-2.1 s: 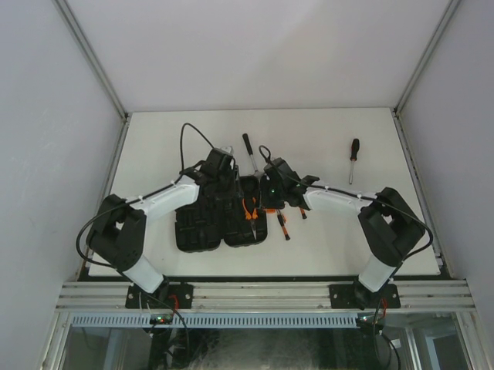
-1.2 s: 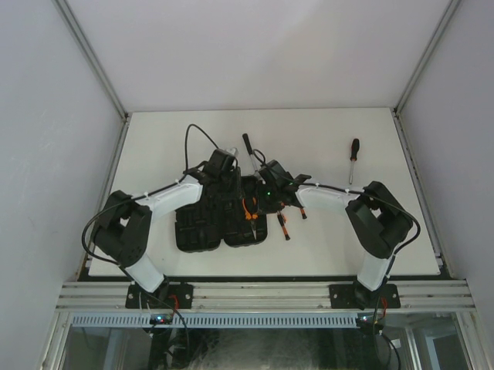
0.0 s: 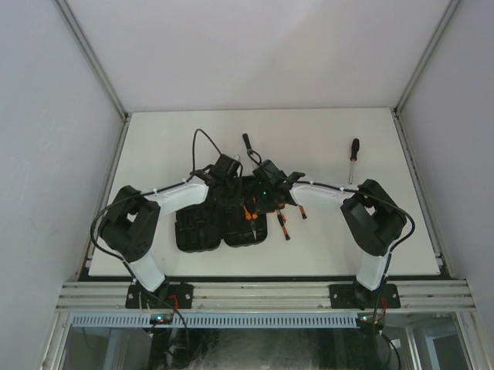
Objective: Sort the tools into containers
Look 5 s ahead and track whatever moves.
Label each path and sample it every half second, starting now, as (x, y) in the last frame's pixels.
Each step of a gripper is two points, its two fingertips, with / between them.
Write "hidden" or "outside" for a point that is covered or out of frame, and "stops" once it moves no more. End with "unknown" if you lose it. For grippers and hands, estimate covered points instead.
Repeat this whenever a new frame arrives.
black tool case: (221, 214) (221, 214) (221, 213) (223, 212) (225, 208) (227, 206) (225, 212) (222, 228) (225, 229) stops
orange-handled pliers: (251, 215) (251, 215) (252, 214) (253, 214) (254, 213) (255, 214) (253, 220) (253, 228) (256, 228) stops
robot's left gripper: (241, 204)/(243, 204) (242, 204)/(244, 203) (244, 204)/(245, 203) (245, 205)/(246, 205) (246, 206)/(246, 206) (250, 201)/(251, 201) (247, 209)/(248, 208) (232, 229)/(233, 228) (216, 220)/(220, 219) (206, 231)/(212, 230) (208, 231)/(213, 229)

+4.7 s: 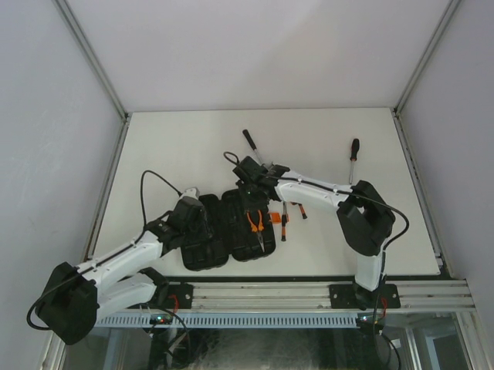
robot's right gripper: (247, 210)/(250, 210) (249, 214)/(252, 214) (249, 214)/(251, 214) (250, 214)/(251, 214) (252, 218)/(253, 218) (252, 220)/(253, 220) (251, 217)/(252, 217) (250, 214)/(255, 213) (257, 219)/(264, 217) (257, 225)/(263, 223) (255, 218)/(261, 217)

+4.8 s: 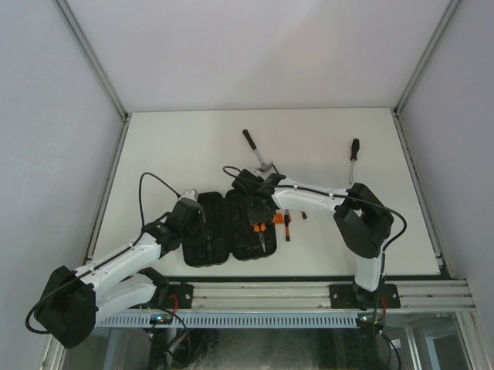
robot's left gripper: (205, 234)/(211, 233) (206, 215)/(215, 213) (211, 216)/(219, 214) (211, 219)/(219, 217) (212, 218)/(219, 217) (212, 219)/(219, 217) (212, 218)/(219, 217) (213, 218)/(220, 217) (210, 219)/(218, 217) (205, 213)/(215, 211) (219, 200)/(229, 199)
robot's right gripper: (256, 223)/(261, 221) (251, 213)/(256, 212) (250, 208)/(254, 207) (250, 211)/(257, 209) (248, 210)/(256, 207) (251, 216)/(256, 214) (252, 217)/(252, 216) (252, 217)/(253, 217) (255, 217)/(256, 217) (254, 214)/(263, 212) (275, 215)/(279, 215)

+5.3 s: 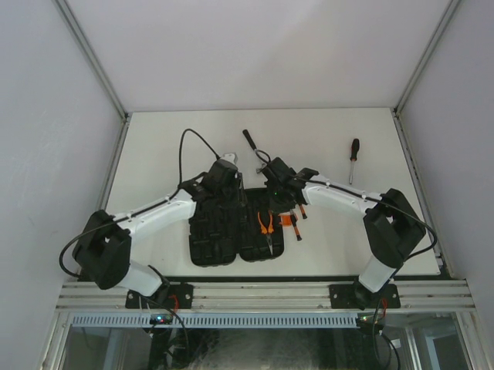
robot's left gripper: (237, 200)/(246, 200) (248, 205)/(255, 205) (254, 209)/(261, 209) (255, 214)/(261, 214) (257, 216)/(259, 216) stops

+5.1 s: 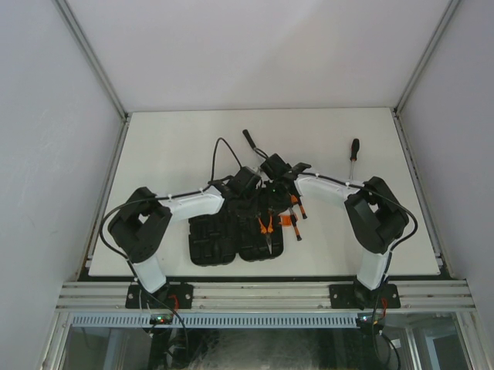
robot's left gripper: (258, 217)/(259, 217) (257, 216)/(258, 216) (251, 212)/(253, 212) (228, 203)/(233, 203) (209, 212)/(216, 212) (200, 220)/(208, 219) (196, 222)/(205, 221) (195, 219)/(203, 218) stops
robot's right gripper: (273, 219)/(274, 219) (272, 215)/(273, 215) (273, 210)/(276, 209) (275, 201)/(285, 200) (289, 201)/(300, 202) (298, 201)/(306, 201) (285, 190)/(293, 189) (287, 190)/(294, 189) (289, 195)/(295, 193) (289, 195)/(294, 194) (290, 184)/(296, 183)

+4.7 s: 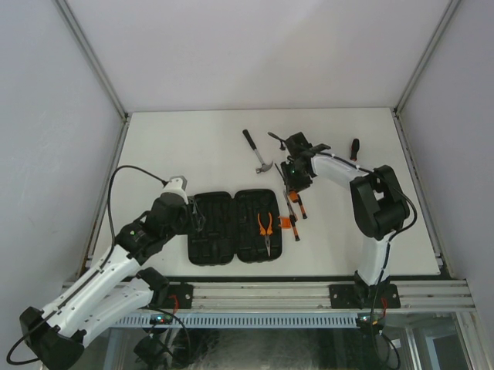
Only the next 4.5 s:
long screwdriver with thick orange-black handle: (288, 186) (291, 182) (297, 166) (267, 188) (262, 196) (255, 209) stops
robot's left gripper: (195, 219)/(203, 218) (194, 217)/(204, 216) (196, 213)/(206, 212) (192, 203)/(203, 203) (183, 201)/(196, 202) (185, 195)/(200, 199) (212, 205)/(226, 212) (226, 216)/(239, 225) (235, 224)/(242, 229) (240, 227)/(240, 227)
robot's right gripper: (290, 192)/(295, 191) (293, 189)/(298, 188) (298, 178)/(303, 178) (267, 203)/(271, 199) (266, 204)/(269, 197) (264, 208)/(264, 202) (264, 207)/(263, 201) (266, 207)/(264, 202) (263, 206)/(261, 201) (262, 207)/(259, 202)

